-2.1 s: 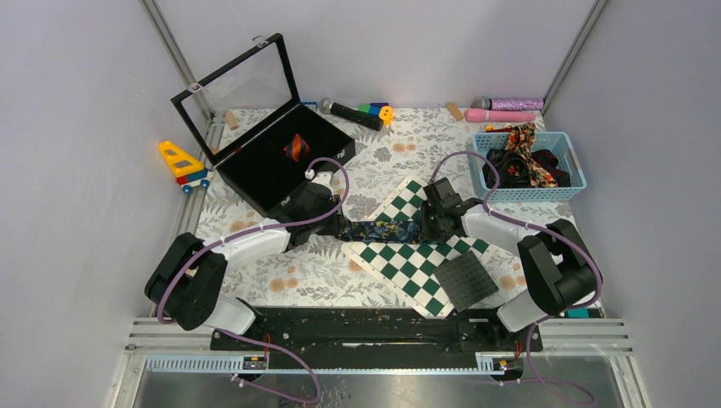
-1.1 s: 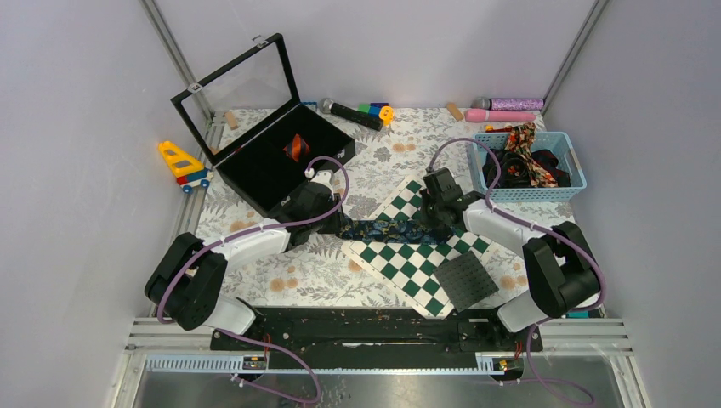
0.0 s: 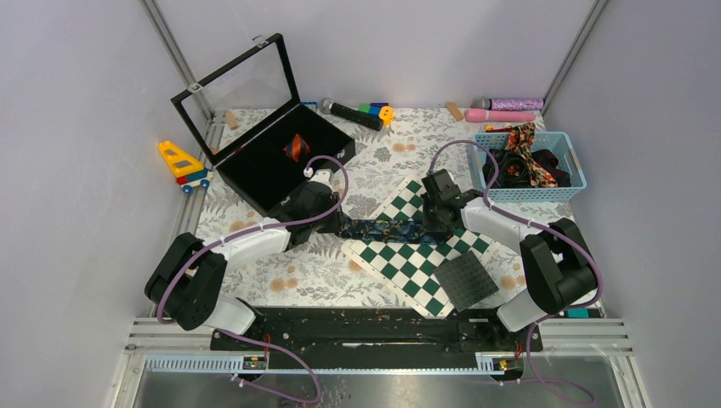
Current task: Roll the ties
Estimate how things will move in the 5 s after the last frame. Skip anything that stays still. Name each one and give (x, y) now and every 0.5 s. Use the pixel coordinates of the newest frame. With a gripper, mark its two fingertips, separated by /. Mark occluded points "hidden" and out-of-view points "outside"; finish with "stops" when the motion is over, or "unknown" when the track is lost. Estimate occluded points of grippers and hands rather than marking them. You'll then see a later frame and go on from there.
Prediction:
robot's left gripper: (336, 221)/(345, 221) (337, 216)/(346, 216) (339, 218)/(348, 219) (340, 216)/(349, 218) (345, 214)/(353, 218) (349, 215)/(359, 223) (354, 215)/(366, 224) (360, 216)/(372, 226) (362, 217)/(376, 227) (363, 214)/(380, 224) (363, 208)/(382, 217)
robot's right gripper: (425, 228)/(428, 228) (421, 220)/(434, 221) (423, 214)/(438, 215) (427, 209)/(442, 210) (438, 199)/(455, 200) (446, 196)/(464, 198) (445, 198)/(463, 199) (444, 198)/(463, 200) (444, 198)/(463, 200) (447, 176)/(466, 178) (453, 175)/(472, 178)

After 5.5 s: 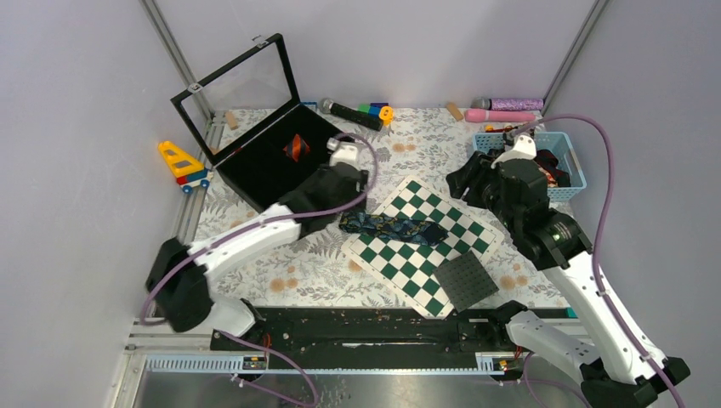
robot's left gripper: (339, 191)/(362, 195) (310, 205)/(330, 200) (315, 206)/(332, 201) (319, 210)/(335, 205) (321, 213)/(337, 208) (325, 213)/(340, 208) (333, 217)/(349, 213) (341, 221)/(357, 216) (350, 220)/(365, 214) (355, 222)/(367, 218) (357, 222)/(366, 218)
robot's right gripper: (449, 175)/(467, 180) (384, 197)/(391, 199) (350, 223)/(351, 223) (350, 221)/(350, 222) (352, 216)/(352, 216) (360, 219)/(360, 219) (364, 219)/(364, 219) (366, 220)/(366, 220) stops

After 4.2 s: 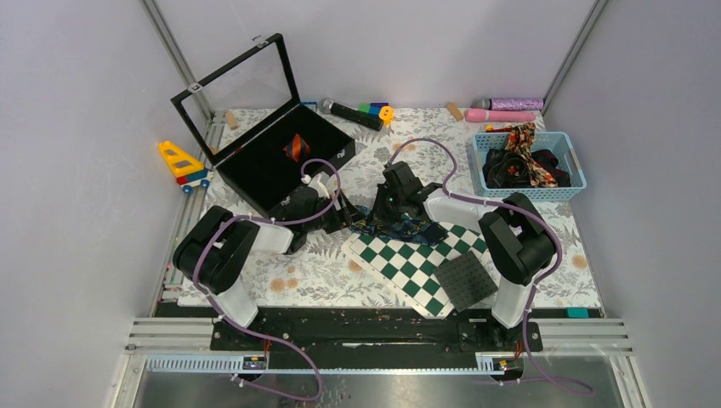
robot's left gripper: (351, 221)/(366, 216) (355, 222)/(366, 218) (357, 222)/(366, 218) (358, 220)/(368, 217) (357, 214)/(369, 215) (352, 214)/(365, 218) (352, 212)/(364, 217) (356, 211)/(367, 218) (362, 214)/(371, 222) (364, 215)/(375, 227) (369, 217)/(381, 229)
robot's right gripper: (369, 221)/(369, 221) (370, 221)/(370, 221) (372, 221)/(374, 221) (389, 202)/(393, 202) (416, 195)/(420, 196) (432, 196)/(436, 197) (440, 198)/(445, 199) (446, 195)/(451, 196) (460, 187)/(468, 189) stops

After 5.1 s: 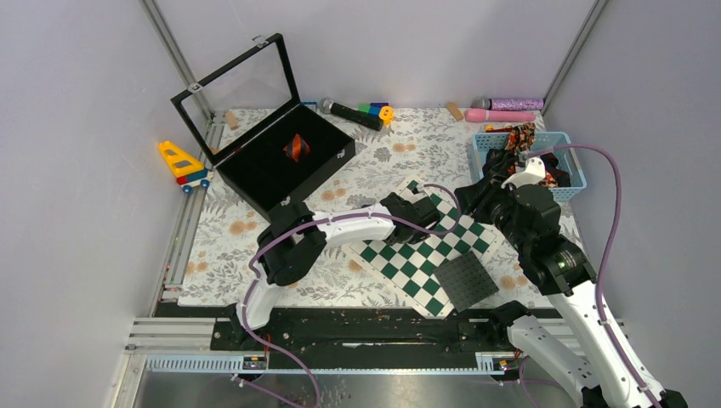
robot's left gripper: (370, 218)/(382, 230) (373, 218)/(387, 233) (373, 219)/(388, 234) (376, 214)/(396, 231) (375, 212)/(397, 228) (327, 192)/(355, 194) (323, 193)/(346, 189) (339, 202)/(358, 197) (345, 206)/(362, 202) (351, 213)/(368, 209) (360, 218)/(375, 215)
robot's right gripper: (457, 189)/(468, 191) (455, 189)/(469, 192) (455, 189)/(469, 192) (456, 189)/(472, 193) (480, 176)/(496, 181) (440, 187)/(453, 189) (381, 211)/(386, 212) (373, 218)/(374, 218) (377, 216)/(378, 217) (380, 218)/(381, 219) (384, 221)/(385, 221)

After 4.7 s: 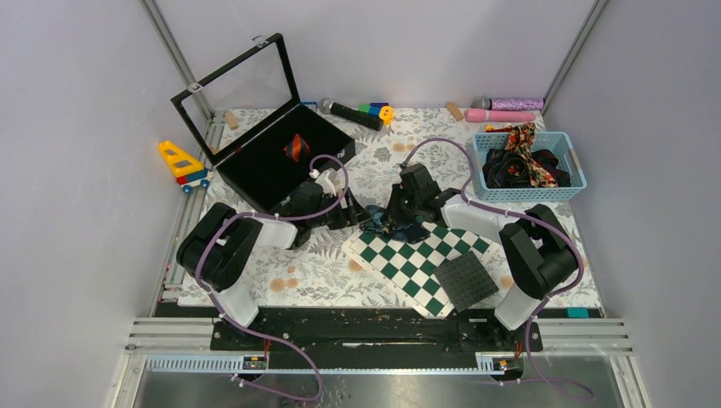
robot's left gripper: (355, 219)/(371, 215) (364, 219)/(379, 216) (368, 221)/(380, 219) (372, 220)/(381, 218) (372, 218)/(381, 217) (368, 213)/(379, 215) (367, 211)/(379, 217) (370, 211)/(381, 218) (374, 211)/(385, 219) (378, 213)/(392, 225) (388, 217)/(403, 230)
robot's right gripper: (383, 220)/(383, 220) (385, 221)/(385, 221) (385, 221)/(386, 222) (385, 220)/(388, 220) (399, 201)/(405, 201) (417, 208)/(423, 209) (440, 200)/(447, 201) (448, 202)/(456, 203) (460, 203)/(468, 204) (479, 196)/(487, 197) (482, 198)/(491, 200)

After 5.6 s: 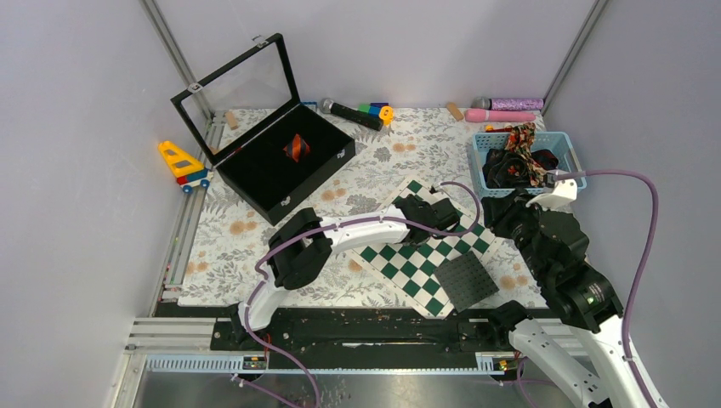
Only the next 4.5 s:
robot's left gripper: (392, 222)/(407, 235) (392, 221)/(409, 235) (394, 209)/(414, 223) (372, 203)/(391, 211) (368, 204)/(381, 208) (381, 212)/(392, 217) (386, 221)/(397, 225) stops
robot's right gripper: (483, 197)/(492, 199) (498, 178)/(508, 181) (489, 165)/(500, 169) (457, 205)/(462, 209) (421, 226)/(424, 228) (413, 230)/(417, 233) (412, 231)/(416, 234) (409, 232)/(413, 235) stops

